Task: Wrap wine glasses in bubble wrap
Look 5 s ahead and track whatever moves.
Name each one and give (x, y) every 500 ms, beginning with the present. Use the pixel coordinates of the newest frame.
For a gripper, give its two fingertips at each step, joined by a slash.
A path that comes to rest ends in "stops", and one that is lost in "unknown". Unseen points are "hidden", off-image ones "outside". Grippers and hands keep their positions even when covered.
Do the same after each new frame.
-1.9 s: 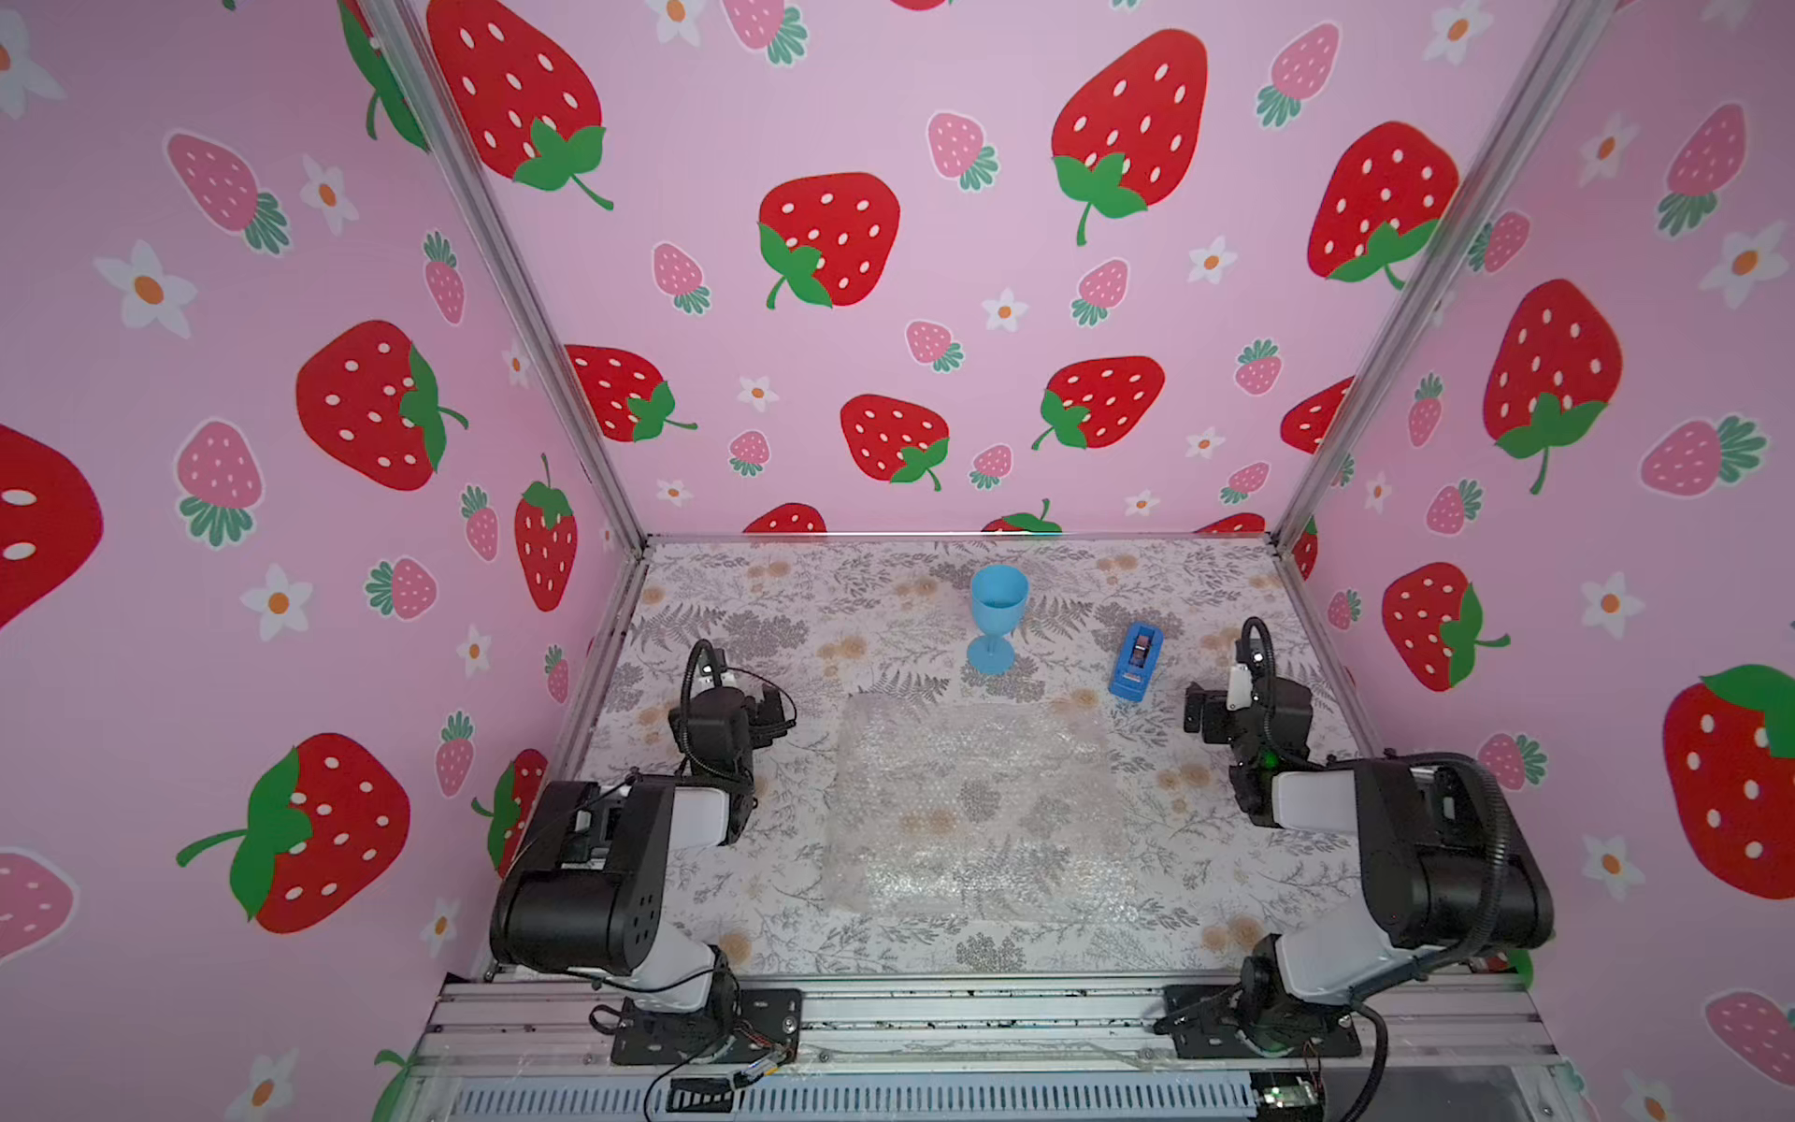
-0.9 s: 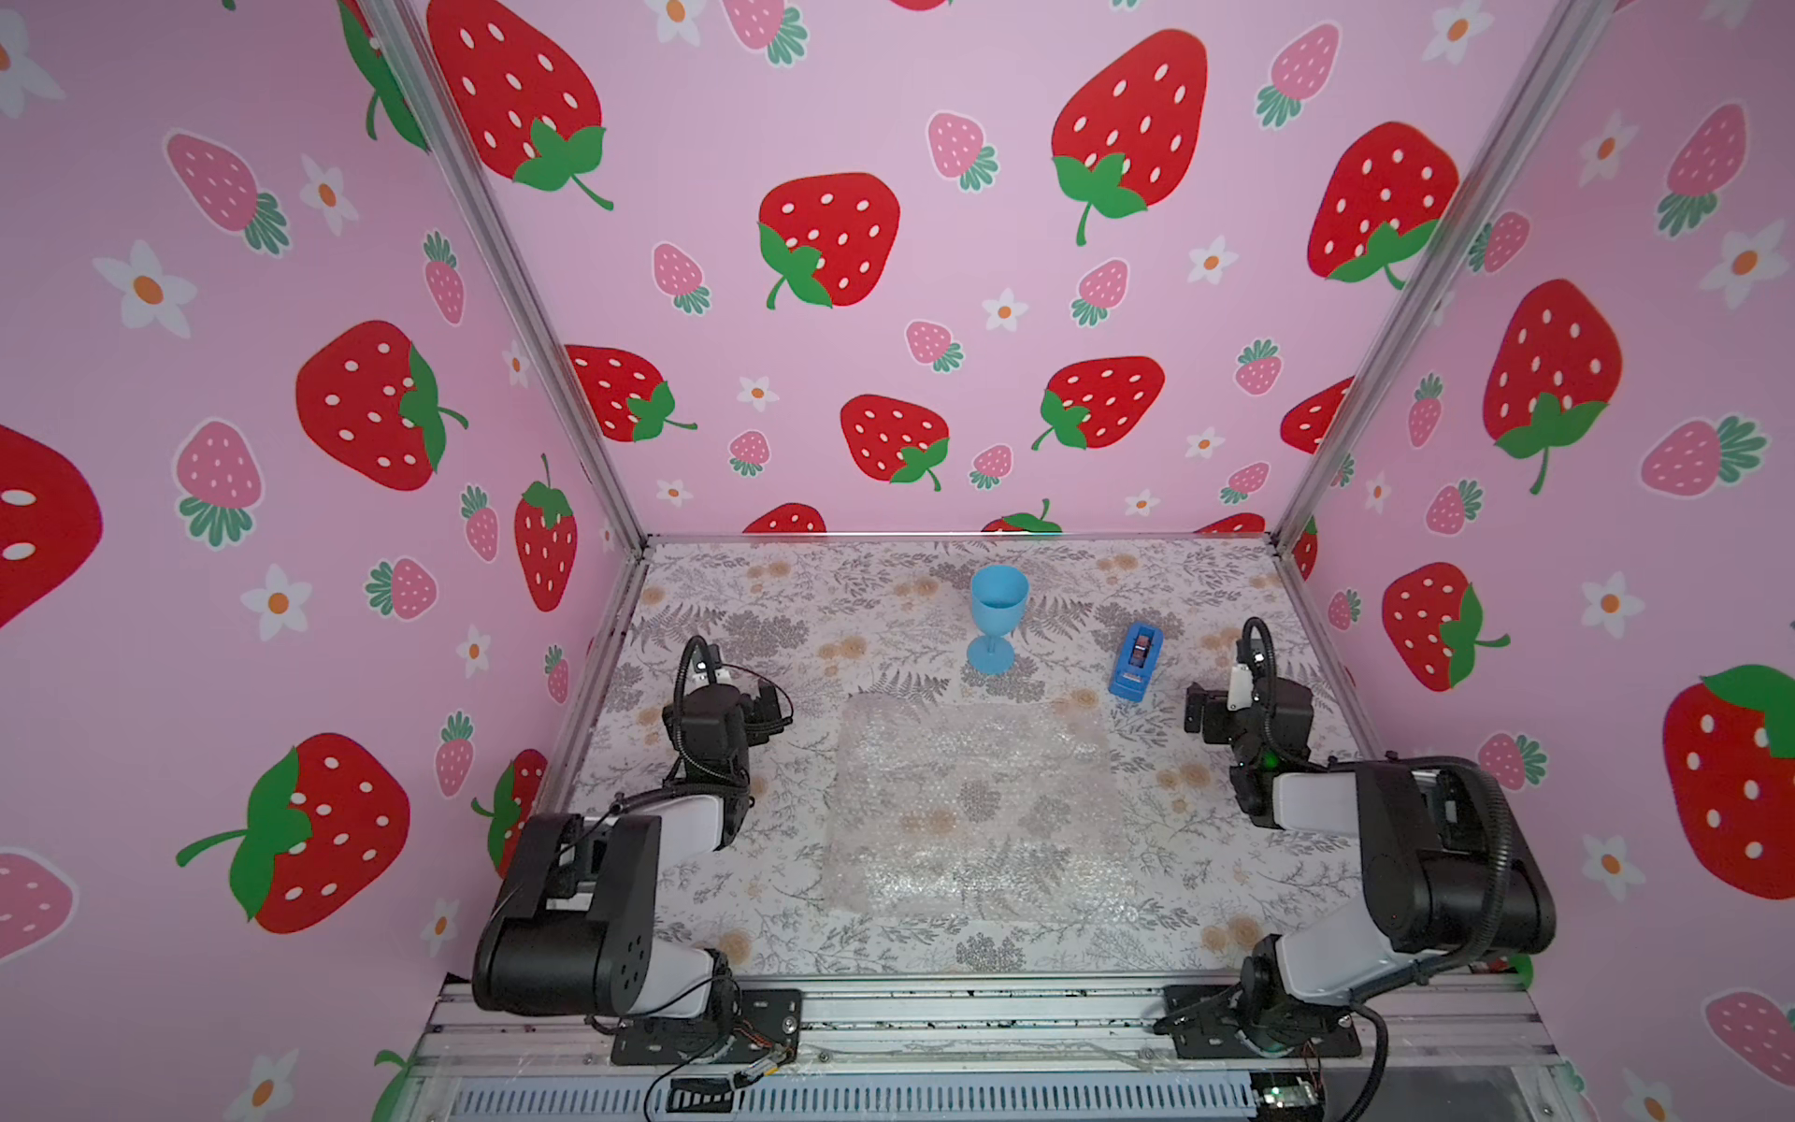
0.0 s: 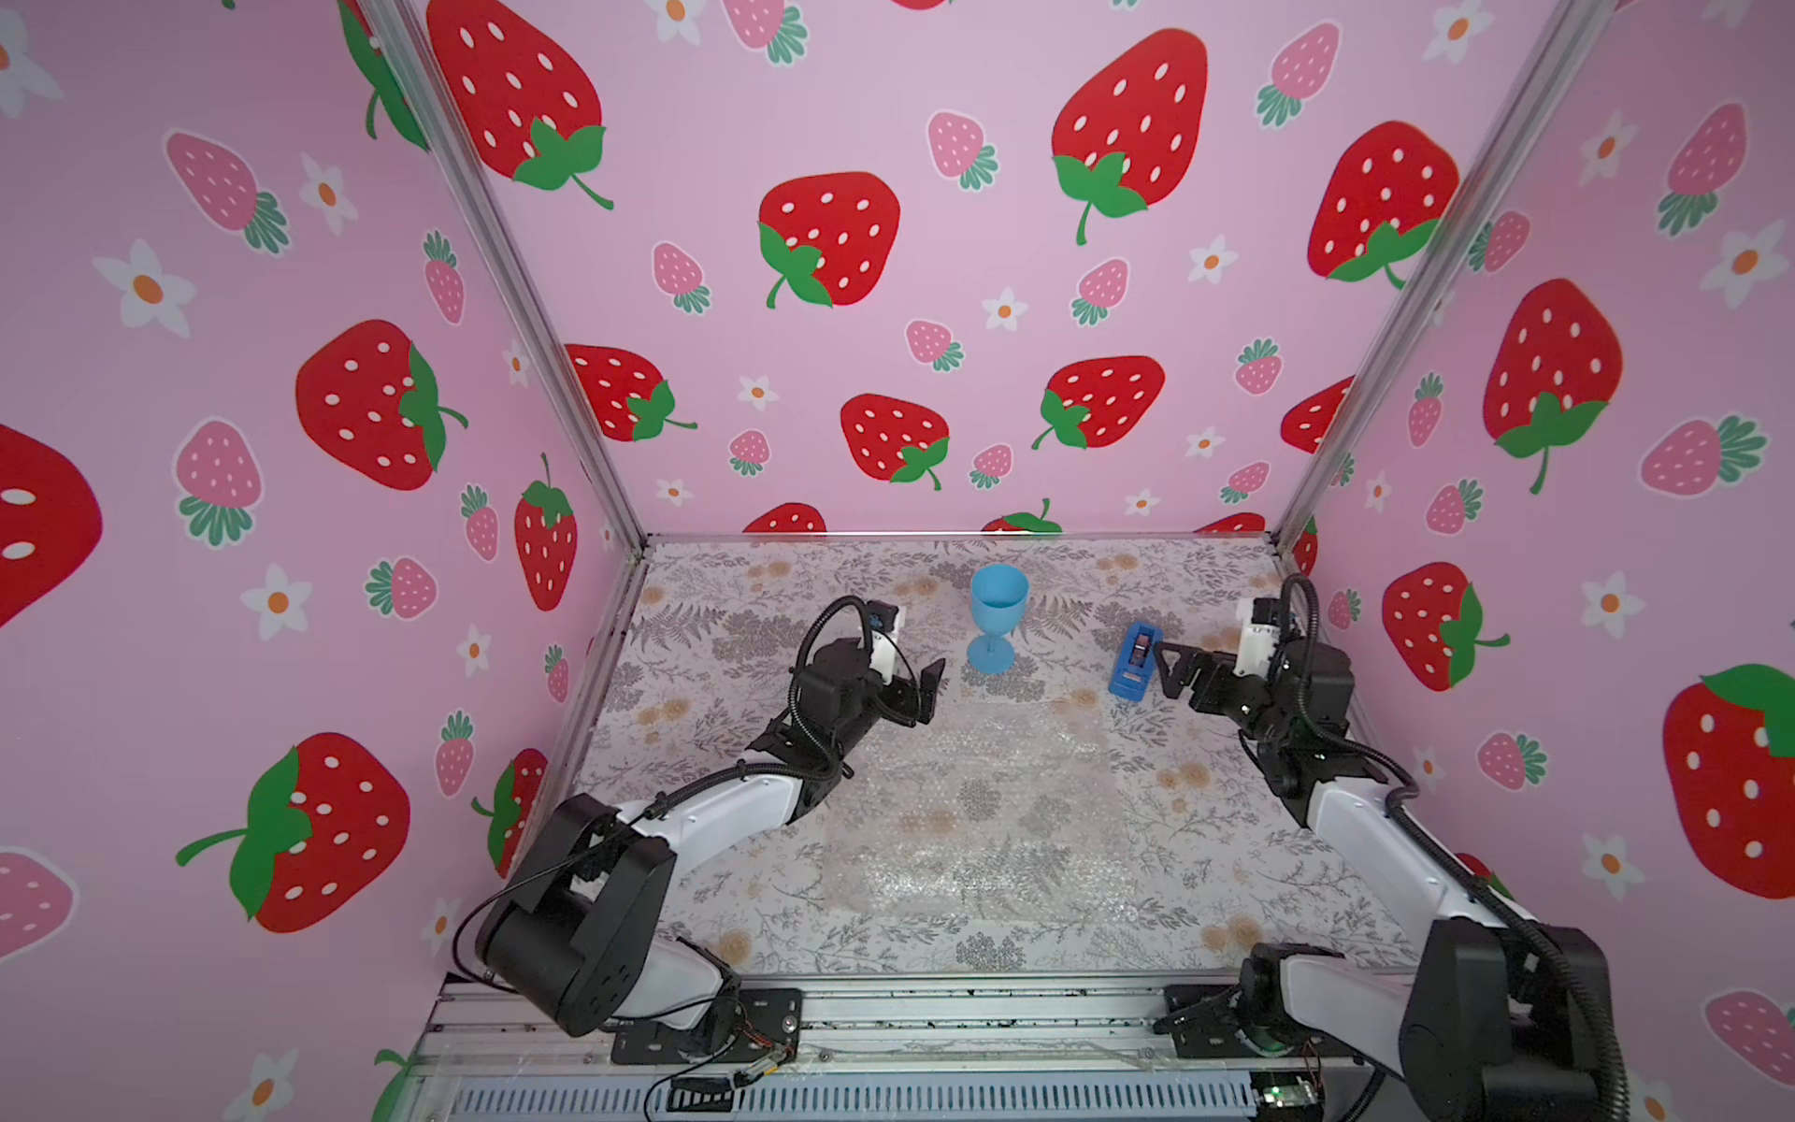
blue plastic wine glass: (996, 614) (996, 614) (1005, 612) (1005, 611) (959, 611) (886, 710) (875, 797) (879, 810) stops
robot's left gripper: (881, 641)/(943, 663) (956, 607)/(1008, 637) (991, 594)/(1035, 629) (1001, 578)/(1037, 608) (953, 581)/(995, 602) (866, 663)/(918, 663) (858, 772)/(909, 767) (861, 793)/(911, 787) (850, 788)/(919, 777) (797, 813)/(844, 792) (820, 846)/(845, 831)
robot's right gripper: (1155, 646)/(1208, 656) (1127, 660)/(1180, 662) (1112, 666)/(1162, 658) (1110, 671)/(1159, 662) (1095, 669)/(1144, 660) (1059, 680)/(1102, 673) (1024, 713)/(1066, 710) (1023, 717)/(1066, 717) (1026, 725)/(1069, 725) (978, 760)/(1013, 757) (951, 769)/(979, 767)

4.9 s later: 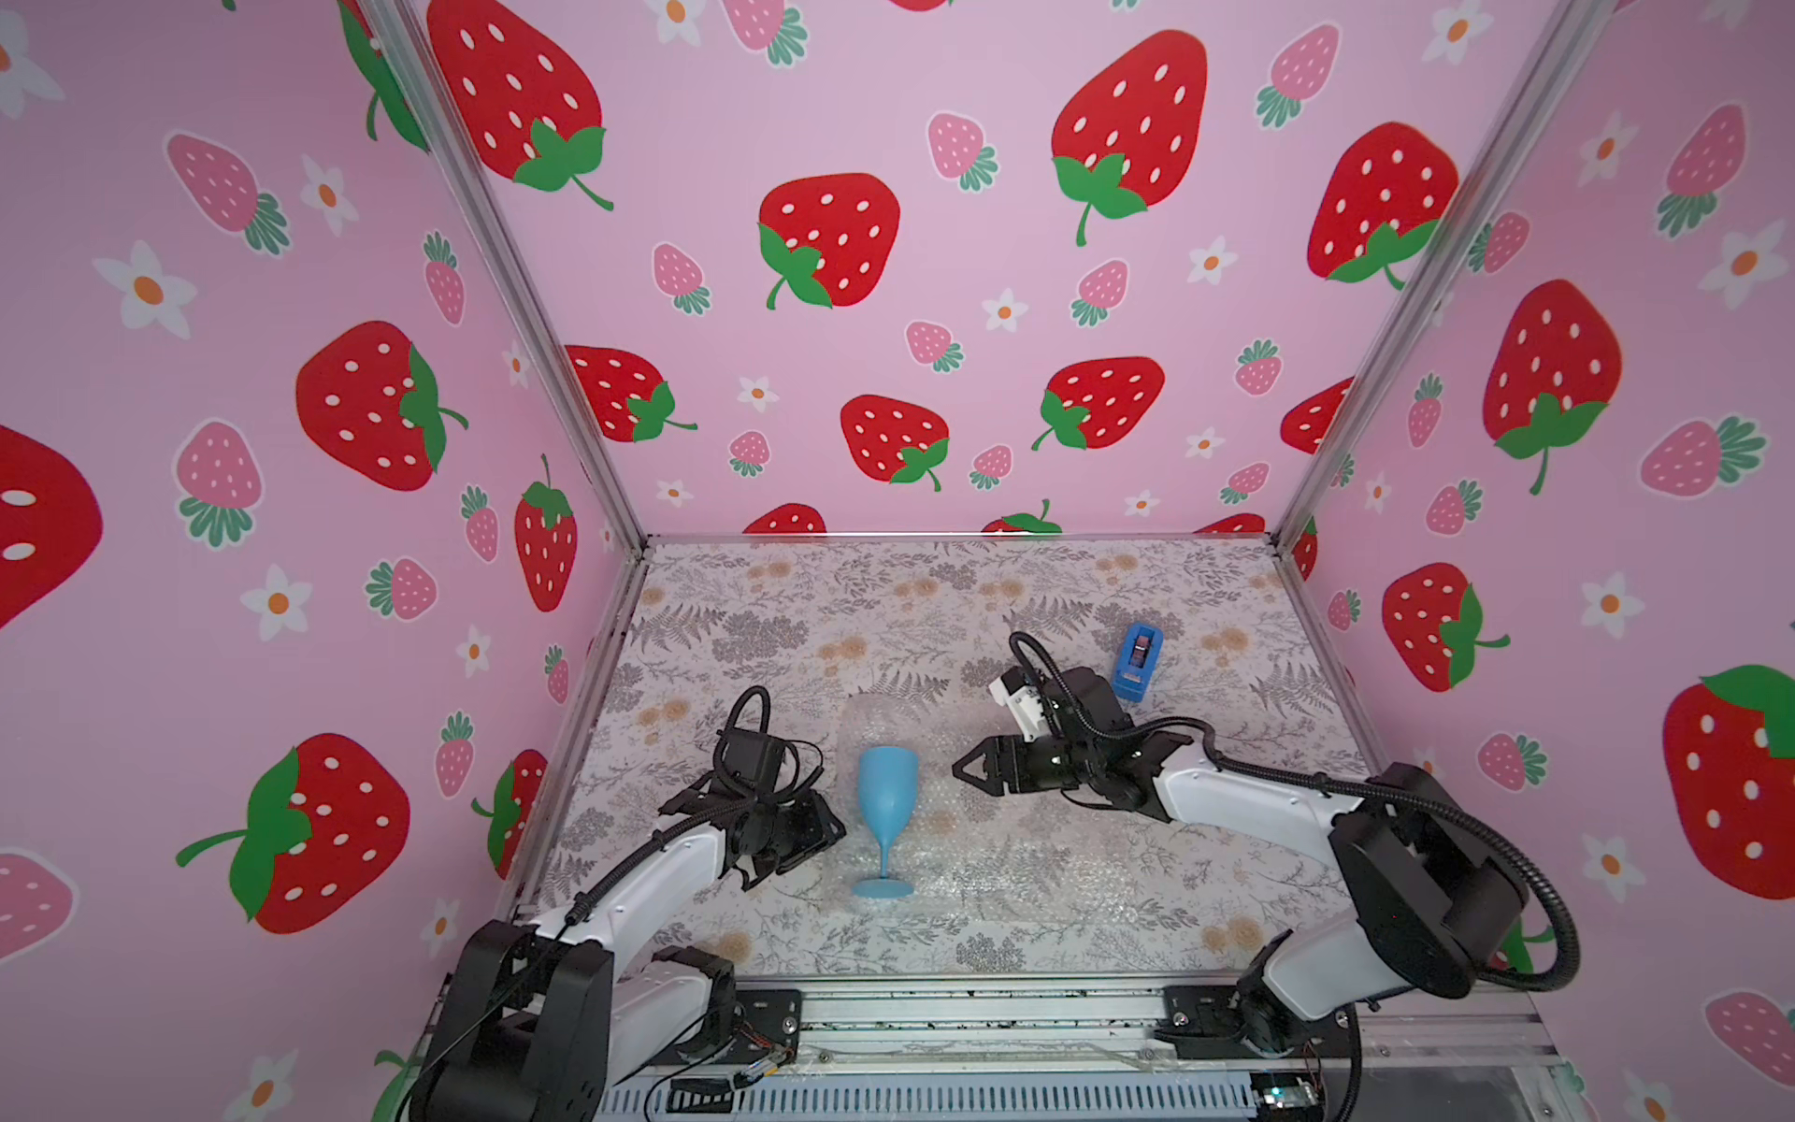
blue plastic wine glass: (886, 813) (886, 813) (898, 811) (925, 811) (947, 812) (961, 813) stops
clear bubble wrap sheet: (976, 799) (976, 799) (983, 799) (996, 799) (1008, 799) (1017, 799) (1015, 798) (1004, 797) (990, 797) stops
robot's left gripper: (818, 846)/(844, 830) (834, 841)/(845, 834) (865, 825)/(866, 824) (909, 815)/(911, 814) (957, 817)/(958, 816) (979, 819)/(993, 816) (977, 817)/(997, 813) (975, 819)/(994, 815) (961, 808)/(1000, 801) (892, 801)/(946, 787) (903, 806)/(960, 789)
robot's right gripper: (953, 770)/(982, 769) (949, 768)/(974, 768) (951, 773)/(971, 775) (955, 786)/(972, 789) (976, 801)/(992, 805) (1001, 773)/(1019, 778) (978, 770)/(1001, 775) (960, 776)/(979, 777) (970, 777)/(971, 777) (985, 785)/(987, 785) (984, 789)/(985, 789)

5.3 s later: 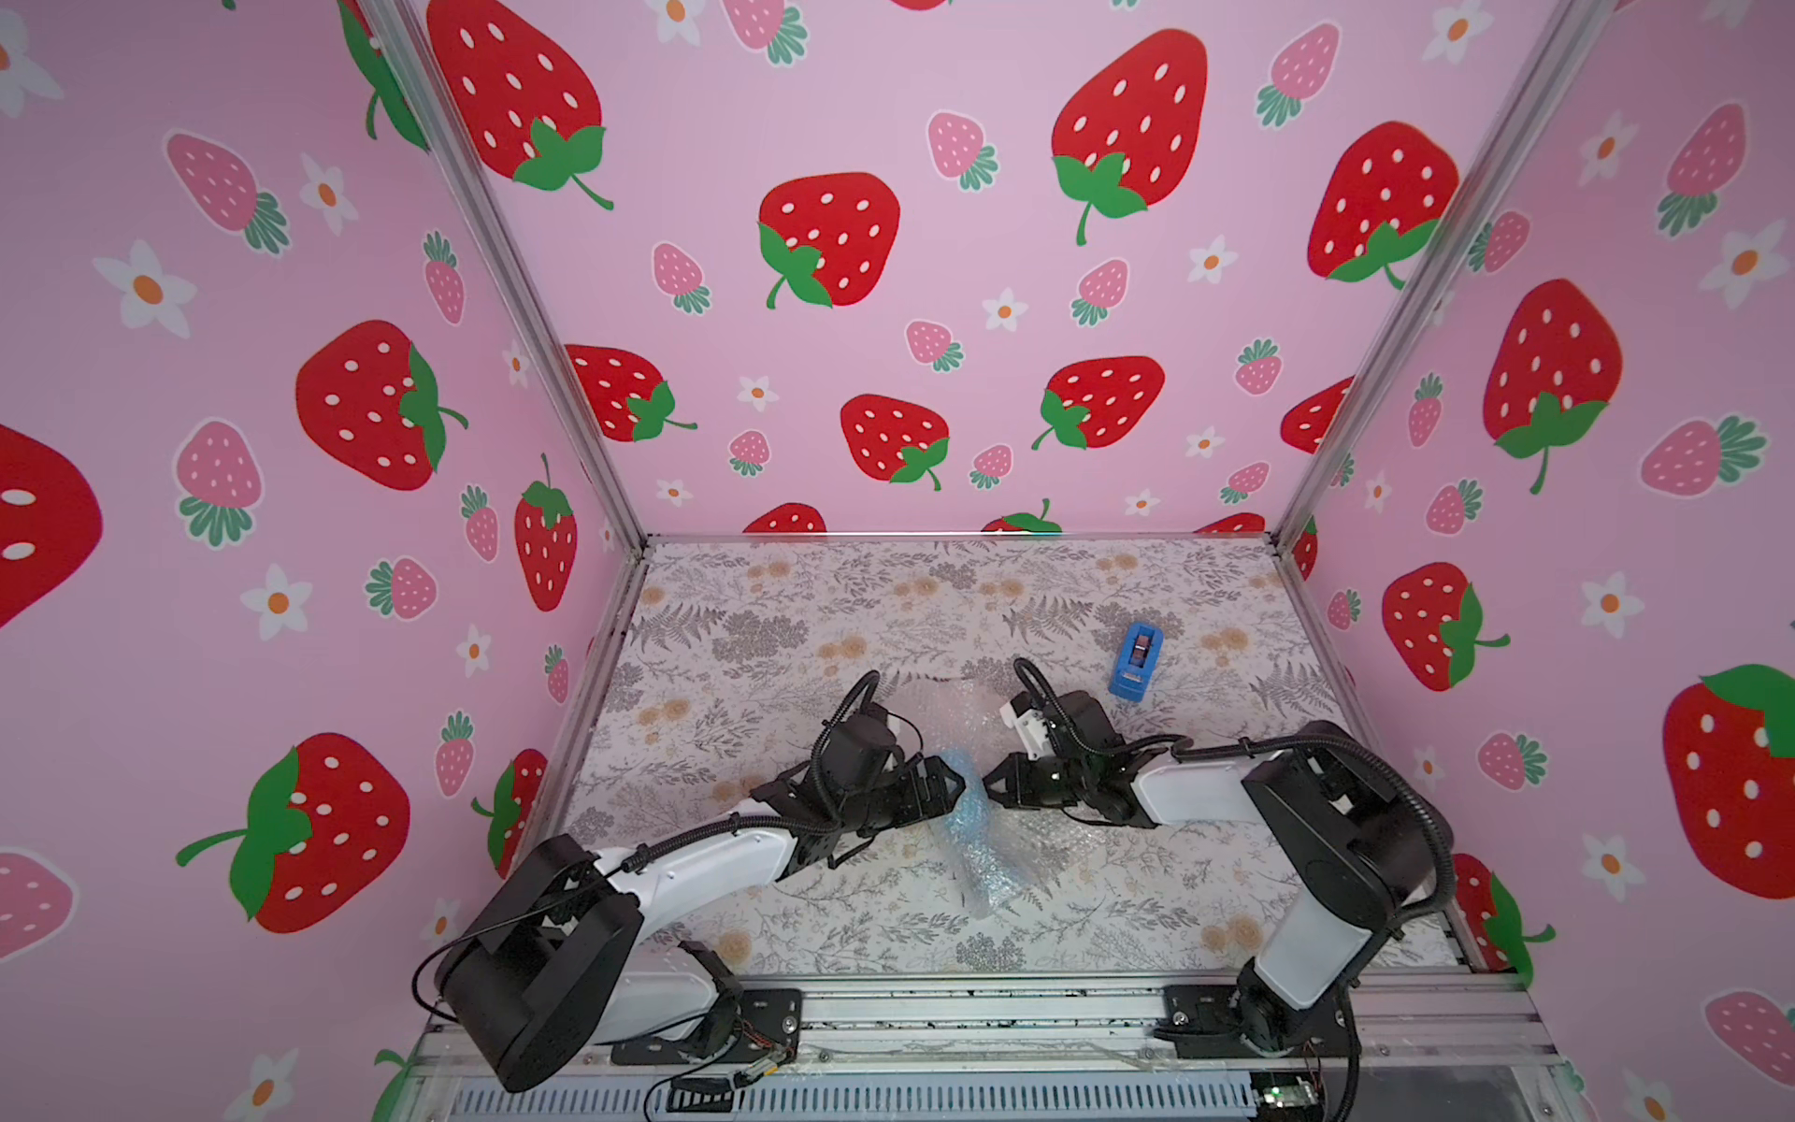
robot's left gripper: (907, 803)/(962, 784) (904, 800)/(957, 775) (915, 799)/(967, 769) (918, 795)/(967, 770) (917, 785)/(964, 768) (906, 790)/(956, 779) (907, 787)/(959, 779) (915, 783)/(965, 774) (936, 777)/(982, 766) (948, 784)/(1002, 765) (939, 784)/(998, 764)
robot's right gripper: (977, 789)/(979, 789) (971, 792)/(972, 792) (966, 797)/(967, 797) (966, 799)/(967, 799) (965, 796)/(976, 798) (1002, 797)/(1014, 798) (1014, 801)/(1037, 802) (1007, 806)/(1009, 806) (1005, 785)/(1006, 786) stops

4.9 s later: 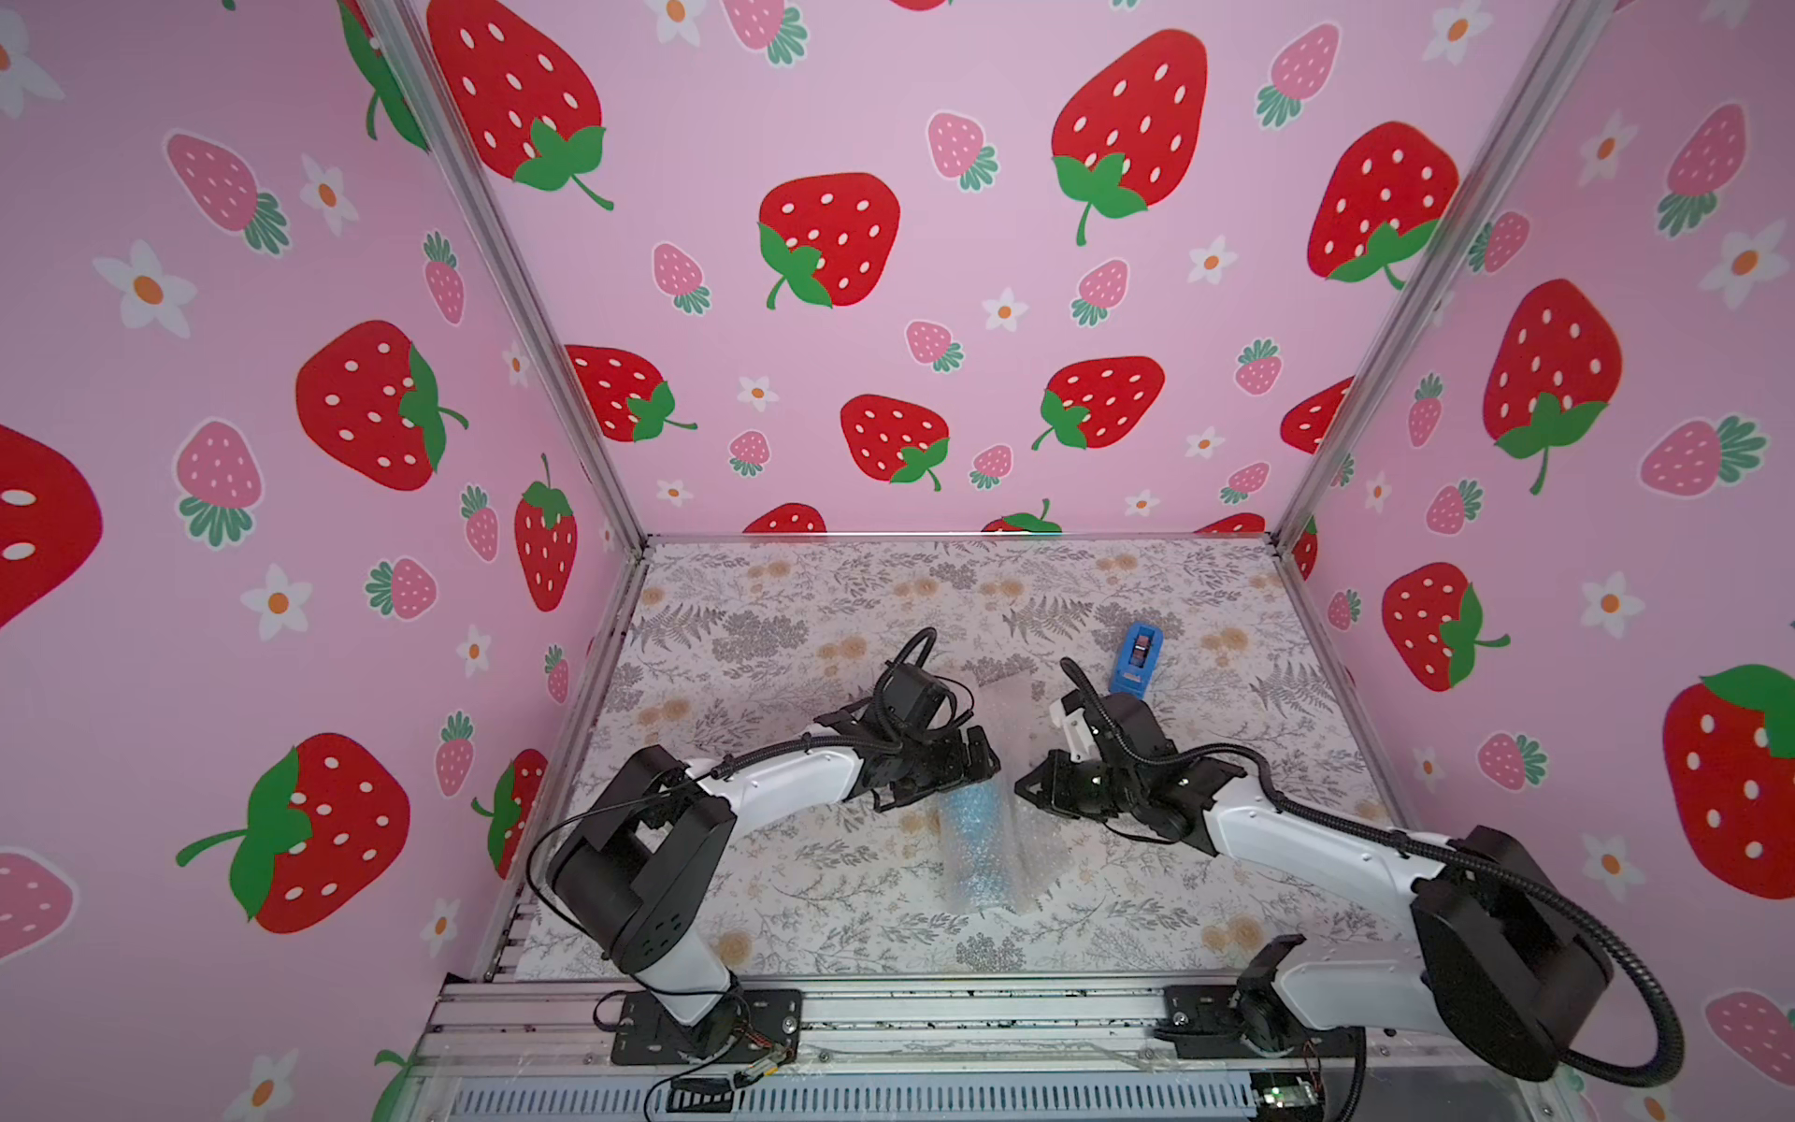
robot's left gripper: (940, 786)/(999, 766) (934, 787)/(982, 770) (950, 781)/(980, 770) (949, 780)/(977, 768) (910, 809)/(956, 787) (911, 817)/(957, 802) (938, 837)/(997, 842) (923, 822)/(990, 835) (910, 814)/(968, 812) (902, 841)/(950, 837) (905, 834)/(952, 829)
robot's right gripper: (1016, 789)/(1018, 789) (1019, 792)/(1020, 793) (1001, 775)/(1002, 775) (971, 780)/(984, 784) (960, 773)/(982, 780) (952, 768)/(980, 781) (948, 763)/(976, 780) (943, 762)/(970, 781) (943, 762)/(969, 781) (938, 737)/(966, 754) (924, 727)/(953, 741)

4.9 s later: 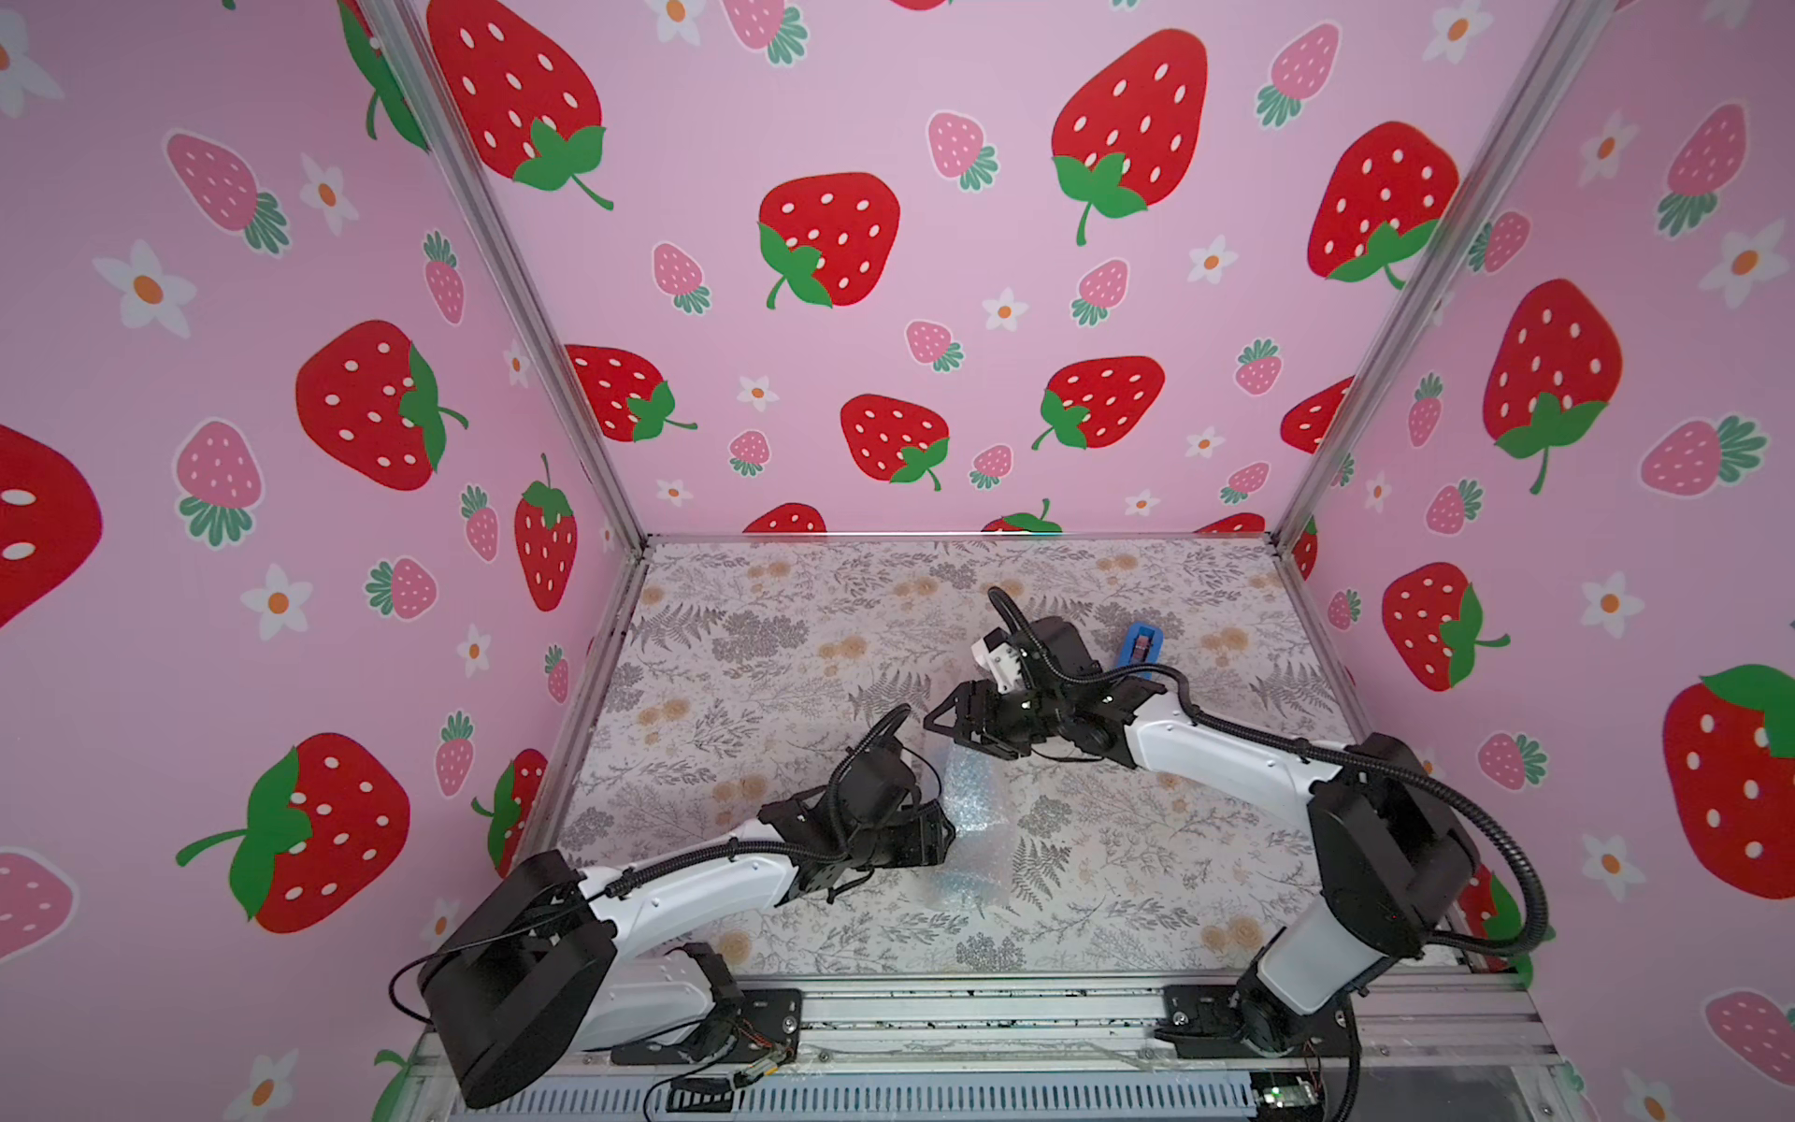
blue plastic wine glass: (970, 811) (970, 811) (970, 811) (970, 811) (972, 809) (977, 798) (983, 787) stops
robot's left gripper: (905, 836)/(952, 832) (902, 820)/(957, 815) (937, 826)/(982, 819) (960, 828)/(989, 824) (981, 835)/(991, 834) (983, 837)/(989, 836) (990, 830)/(996, 829) stops
robot's right gripper: (925, 723)/(954, 737) (927, 734)/(956, 747) (940, 735)/(969, 748) (952, 736)/(981, 749) (960, 741)/(988, 754) (1031, 682)/(1057, 697) (1138, 672)/(1155, 688) (1140, 657)/(1154, 668) (1132, 661)/(1143, 670) stops

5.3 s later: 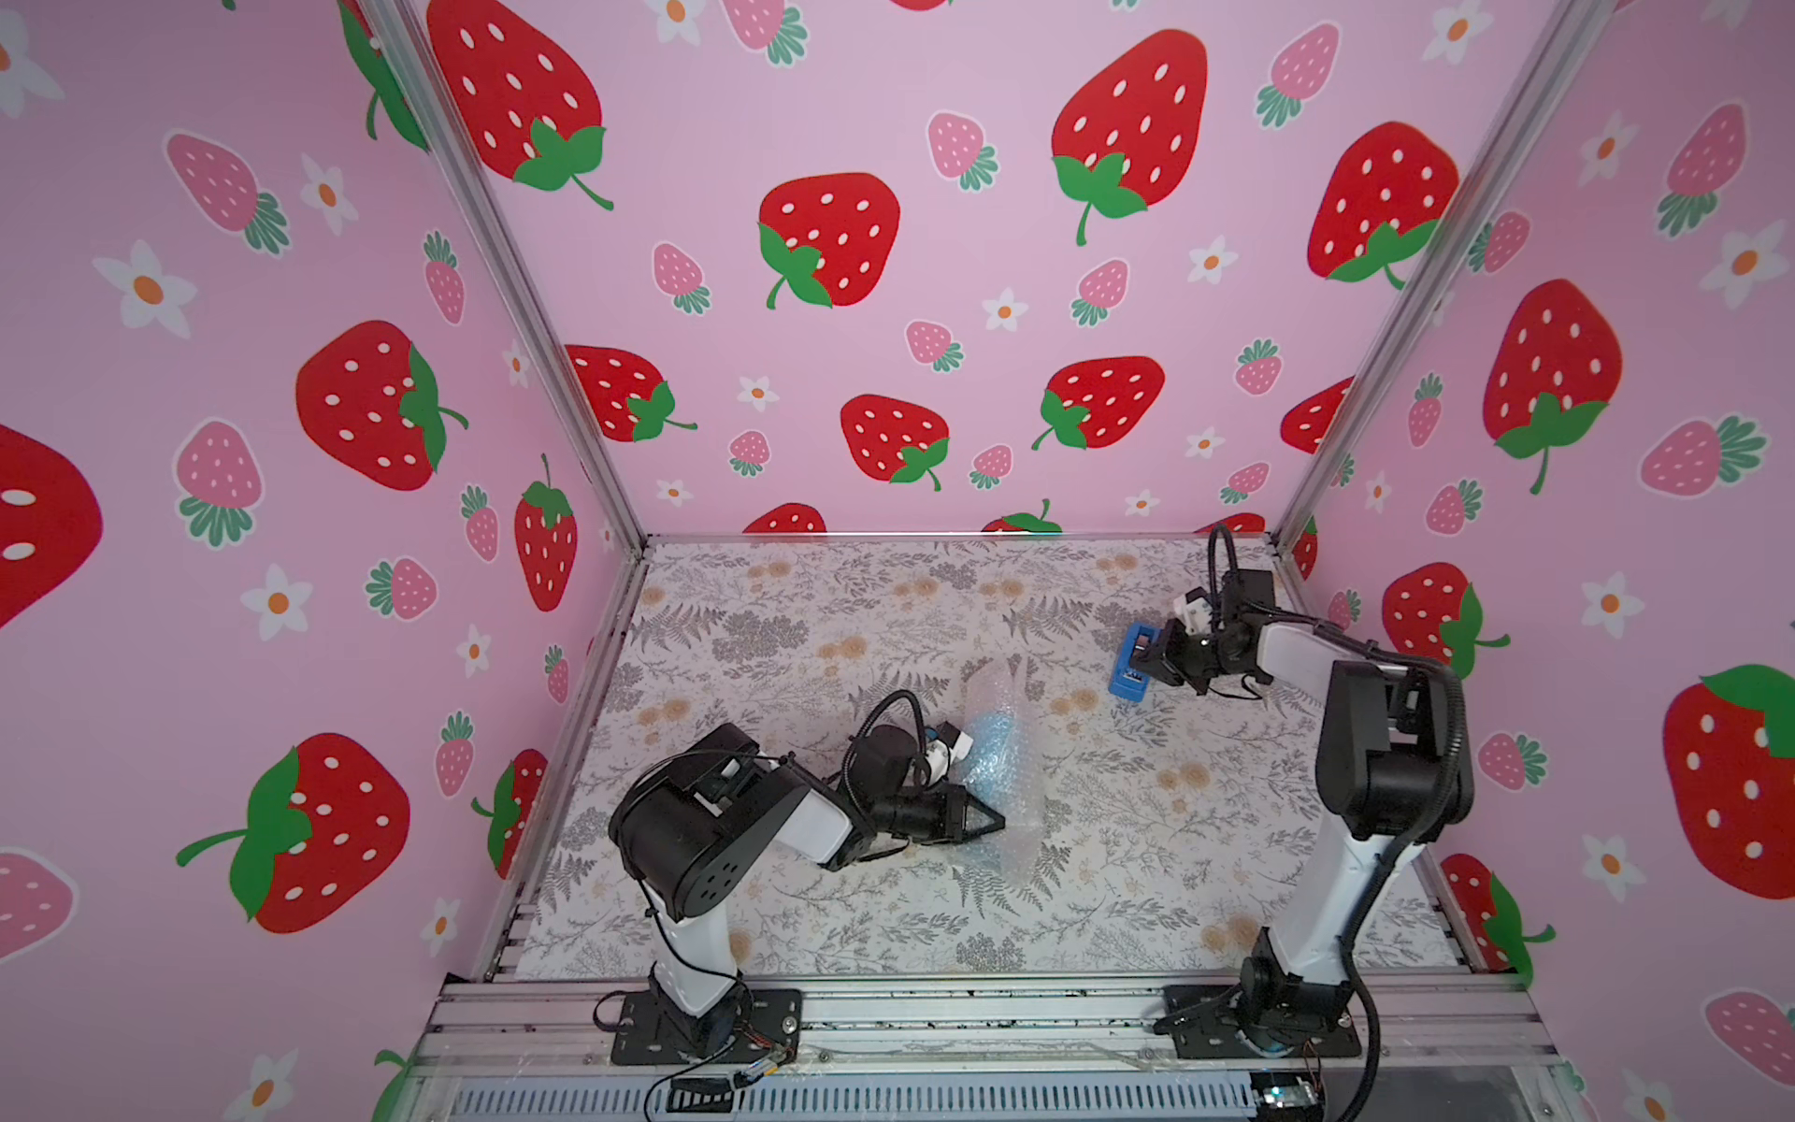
robot's right gripper: (1132, 661)/(1133, 662) (1130, 660)/(1131, 661) (1119, 695)/(1120, 696) (1118, 714)/(1119, 715) (1131, 721)/(1132, 722) (1119, 726)/(1119, 727) (1009, 779)/(1009, 779) (1010, 802)/(1011, 802) (996, 800)/(997, 799) stops

